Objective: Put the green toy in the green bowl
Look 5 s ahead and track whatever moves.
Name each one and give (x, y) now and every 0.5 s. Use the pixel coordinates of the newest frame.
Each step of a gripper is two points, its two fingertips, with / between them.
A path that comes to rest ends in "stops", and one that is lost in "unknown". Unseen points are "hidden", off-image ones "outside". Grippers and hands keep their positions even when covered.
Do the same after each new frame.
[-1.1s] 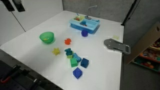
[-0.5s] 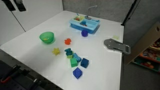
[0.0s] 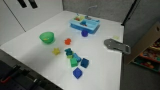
dark green plush toy: (68, 52) (68, 52) (68, 52) (68, 52) (68, 52) (68, 52) (68, 52) (68, 52) (68, 52) (68, 51) (66, 48)
gripper: (35, 9)/(26, 8) (50, 14)/(41, 12) (64, 28)/(57, 24) (69, 45)/(64, 39) (71, 52)/(66, 46) (71, 52)/(66, 46) (72, 50)/(66, 45) (71, 51)/(67, 46) (71, 53)/(67, 47) (70, 52)/(69, 49) (67, 48)/(67, 47)

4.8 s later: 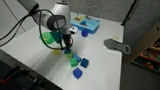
dark green plush toy: (67, 50) (63, 43) (60, 37) (59, 37) (53, 33) (47, 31) (45, 32) (47, 33) (50, 36) stops
gripper: (69, 50)/(68, 49) (65, 43)/(64, 42) (62, 36)/(61, 35) (61, 36)/(61, 36) (56, 32)/(55, 32) (48, 30)/(47, 30) (47, 31)/(46, 31) (48, 31)/(46, 31) (50, 29)/(44, 28) (52, 25)/(45, 23) (50, 20)/(43, 17)

